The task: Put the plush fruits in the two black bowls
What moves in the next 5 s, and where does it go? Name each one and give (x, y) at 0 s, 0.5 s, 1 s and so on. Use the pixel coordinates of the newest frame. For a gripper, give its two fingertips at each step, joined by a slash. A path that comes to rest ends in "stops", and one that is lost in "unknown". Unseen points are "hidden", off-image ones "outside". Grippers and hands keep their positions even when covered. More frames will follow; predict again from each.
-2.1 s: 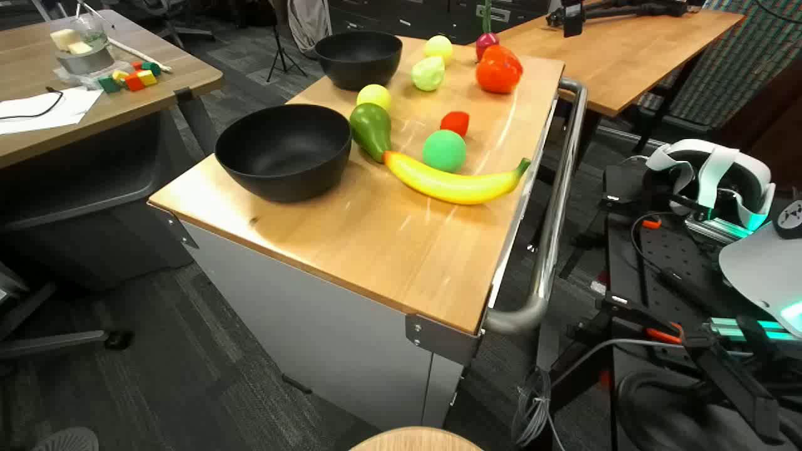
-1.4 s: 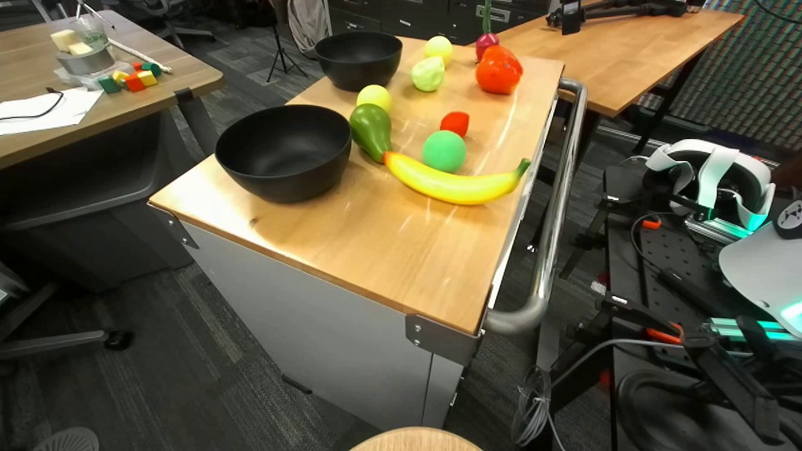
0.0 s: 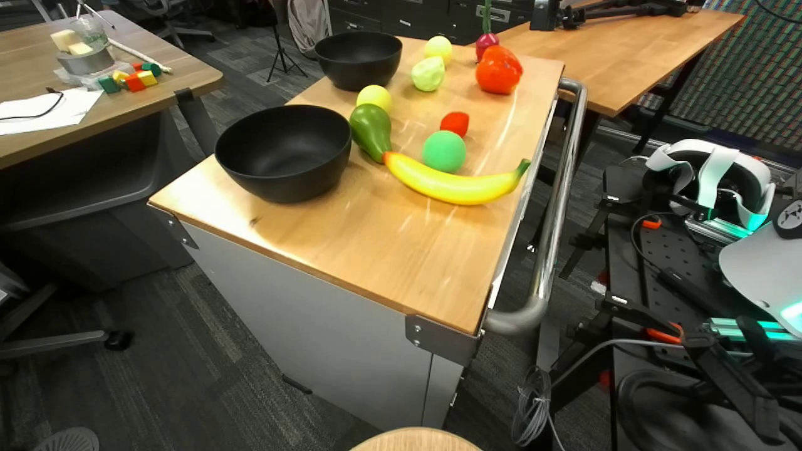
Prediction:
yellow plush ball: (373, 101) (373, 101) (373, 101) (373, 101) (373, 101) (373, 101) (373, 101) (373, 101) (374, 101) (374, 95) (374, 57)
gripper: (546, 32)/(538, 33) (542, 5)/(537, 3) outside outside (458, 20)/(438, 14) (412, 48)/(386, 49) (409, 63)/(381, 65) (393, 83)/(362, 92) (394, 95)/(365, 108) (386, 101)/(369, 109) (385, 54)/(368, 61)

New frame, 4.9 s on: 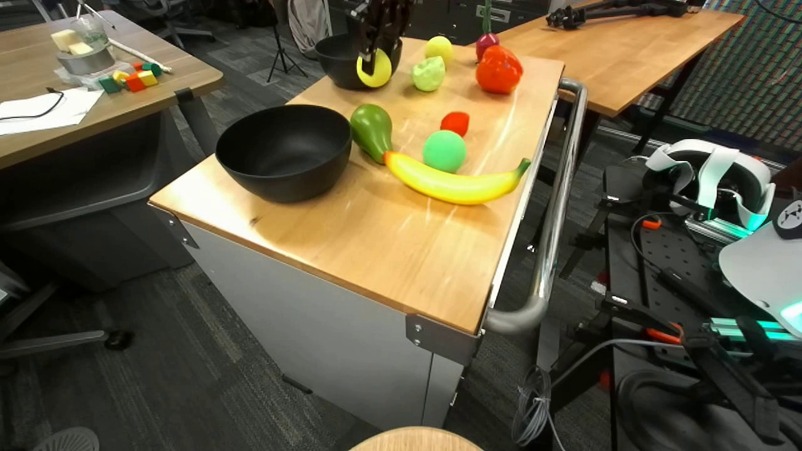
yellow plush ball: (373, 68) (380, 4) (374, 12) (338, 43) (348, 47) (358, 51) (359, 52) (348, 54) stops
gripper: (384, 65)/(368, 73) outside (401, 18)/(381, 23) (410, 52)/(373, 57) (423, 61)/(386, 64) (415, 51)/(378, 53) (415, 34)/(384, 36) (446, 76)/(420, 82) (463, 93)/(446, 106) (459, 114)/(441, 126) (449, 133)/(437, 140)

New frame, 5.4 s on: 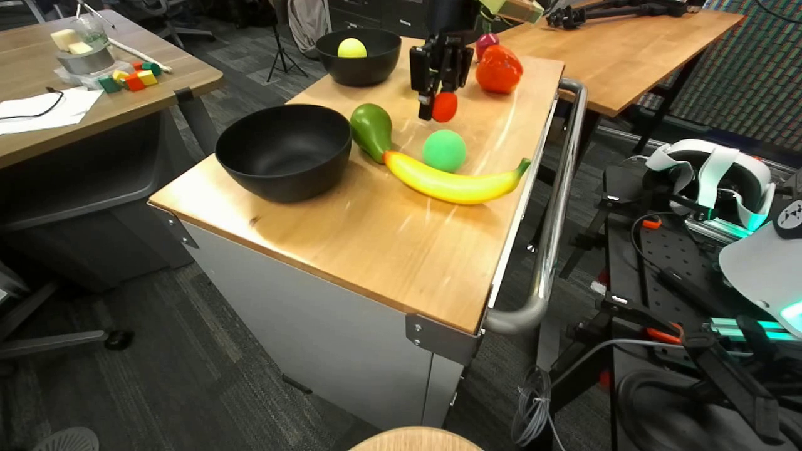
small red strawberry: (442, 106) hidden hidden (350, 38) hidden hidden hidden hidden hidden hidden hidden
red bell pepper: (499, 70) (499, 70) (499, 70) (499, 70) (499, 70) (499, 70) (499, 70) (499, 70) (499, 70) (499, 70) (479, 54)
gripper: (440, 116)/(426, 121) (398, 12)/(379, 2) (361, 12)/(341, 1) (360, 30)/(331, 17) (425, 2)/(394, 2) outside (490, 28)/(469, 41) (491, 42)/(472, 56) (496, 42)/(482, 63) (501, 60)/(491, 79) (485, 51)/(476, 69)

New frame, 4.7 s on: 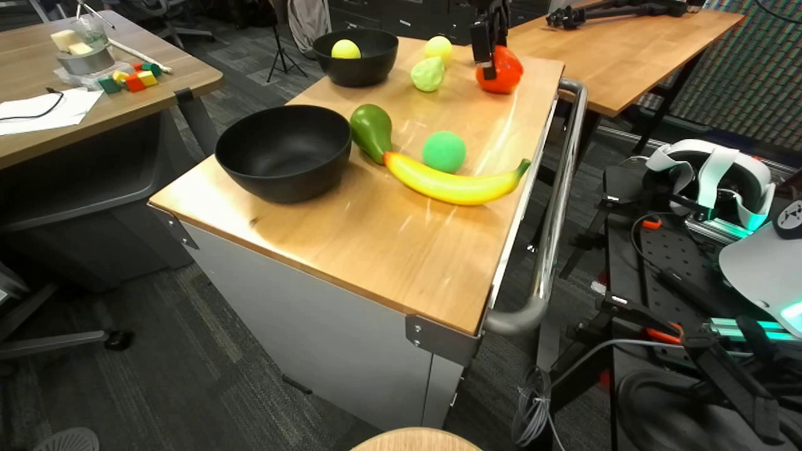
red bell pepper: (499, 70) (469, 45) (402, 76) (332, 110) (262, 144) (303, 142) (289, 140) stops
gripper: (501, 60)/(491, 79) (472, 37)/(460, 54) (409, 10)/(388, 16) (301, 42)/(275, 61) (209, 28)/(164, 56) (231, 25)/(191, 48) outside/(368, 13) (458, 5)/(445, 28) (452, 61)/(446, 87) (452, 102)/(450, 132) (444, 128)/(443, 158)

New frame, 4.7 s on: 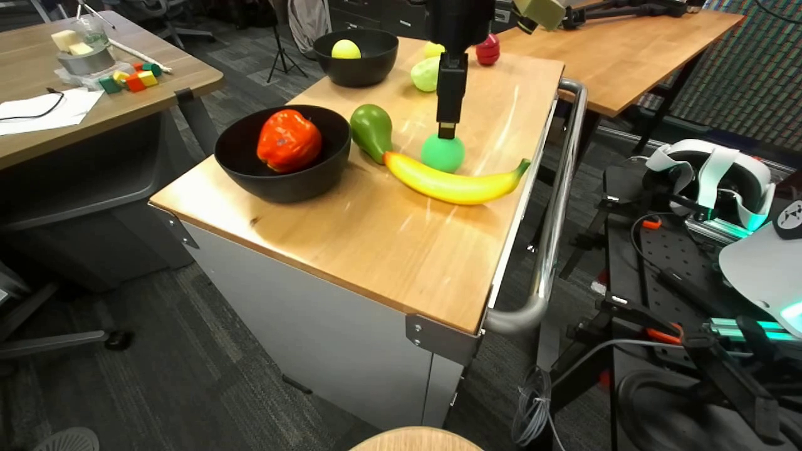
green plush ball: (442, 153) (436, 156) (428, 158) (410, 151) (415, 152) (421, 144) (420, 140) hidden hidden (364, 31) (365, 54)
gripper: (448, 113)/(446, 143) (443, 133)/(441, 161) (431, 134)/(424, 155) (431, 141)/(423, 160) (415, 140)/(406, 160) (410, 150)/(404, 164) (394, 100)/(388, 110) outside outside (360, 25)/(348, 36) (364, 56)/(353, 66)

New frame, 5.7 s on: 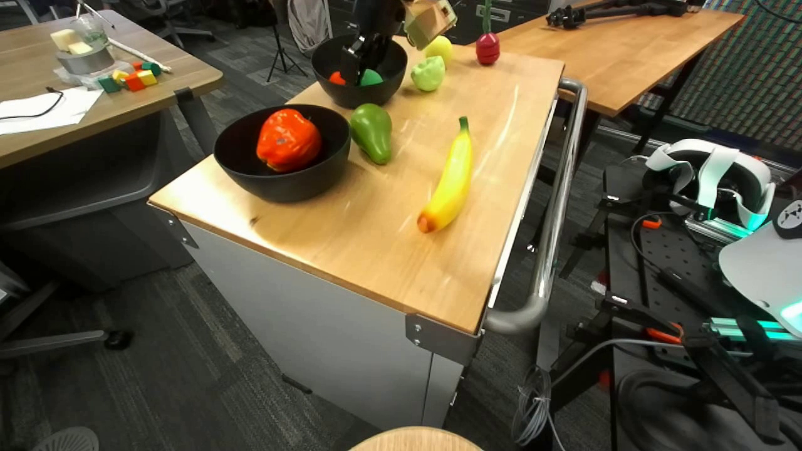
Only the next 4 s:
gripper: (361, 89)/(350, 99) (366, 63)/(349, 83) outside/(383, 11) outside/(430, 5) outside outside/(440, 7) (450, 27)/(421, 37) (446, 38)/(415, 49) (446, 45)/(425, 55)

